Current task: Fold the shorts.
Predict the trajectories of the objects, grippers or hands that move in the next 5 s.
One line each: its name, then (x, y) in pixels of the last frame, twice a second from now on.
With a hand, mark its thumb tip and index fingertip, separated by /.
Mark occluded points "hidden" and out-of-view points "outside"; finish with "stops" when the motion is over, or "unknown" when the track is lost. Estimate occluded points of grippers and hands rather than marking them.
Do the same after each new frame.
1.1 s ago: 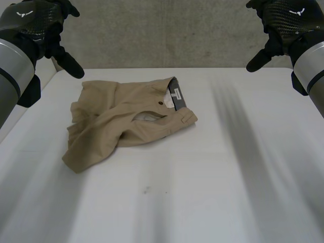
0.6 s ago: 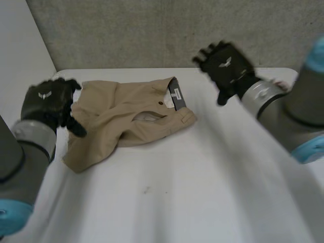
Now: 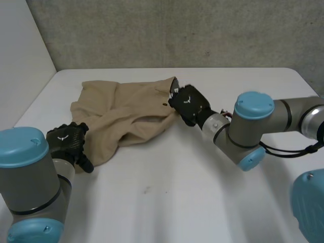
khaki shorts: (122, 116) (133, 120) (134, 124) (143, 133) (149, 155) (154, 107) (159, 6) (169, 123) (174, 131) (174, 131) (170, 128)
left robot hand: (91, 170)/(87, 128) (100, 176)/(95, 138) (108, 181)/(103, 151) (87, 150)/(88, 136) (95, 181)/(101, 159) (105, 79)/(108, 67) (95, 8)/(99, 0) (128, 159)/(134, 138) (112, 166)/(120, 132) (112, 173)/(119, 140) (115, 179)/(121, 150)
right robot hand: (183, 116)/(171, 104) (188, 97)/(176, 80) (188, 96)/(175, 77) (216, 133)/(208, 125) (230, 169)/(222, 162) (226, 87)/(217, 76) (241, 24)/(236, 6) (227, 149)/(218, 134) (254, 140)/(245, 100) (233, 165)/(222, 145) (231, 148)/(224, 132)

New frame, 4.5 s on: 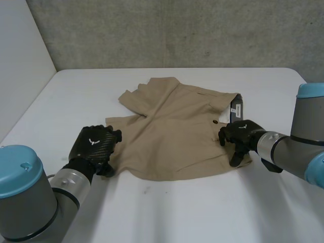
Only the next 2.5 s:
khaki shorts: (174, 131) (170, 128) (166, 126) (167, 126) (171, 128) (175, 129)
left robot hand: (112, 173)/(119, 140) (115, 179)/(121, 150) (118, 185)/(123, 161) (114, 178)/(118, 159) (106, 162)/(109, 150) (99, 149)/(102, 142)
right robot hand: (233, 165)/(222, 145) (231, 148)/(224, 132) (229, 131)/(225, 120) (235, 134)/(229, 123) (245, 148)/(234, 137) (253, 160)/(237, 148)

